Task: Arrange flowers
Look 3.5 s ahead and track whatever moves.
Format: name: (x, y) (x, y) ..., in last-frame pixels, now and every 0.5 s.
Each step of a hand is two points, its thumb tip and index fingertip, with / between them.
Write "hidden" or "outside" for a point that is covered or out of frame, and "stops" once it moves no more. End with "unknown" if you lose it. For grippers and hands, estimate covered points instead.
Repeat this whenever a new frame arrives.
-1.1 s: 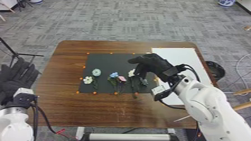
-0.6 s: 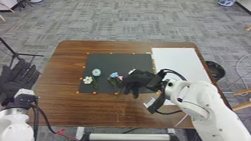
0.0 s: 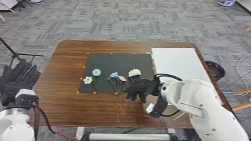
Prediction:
right black-gloved robot hand: (130, 84)/(124, 91) (130, 85)/(124, 91) (130, 85)/(124, 92) (132, 85)/(126, 91) (134, 71)/(126, 74) (158, 47)/(144, 46) (189, 34)/(171, 29) (195, 34)/(177, 30)

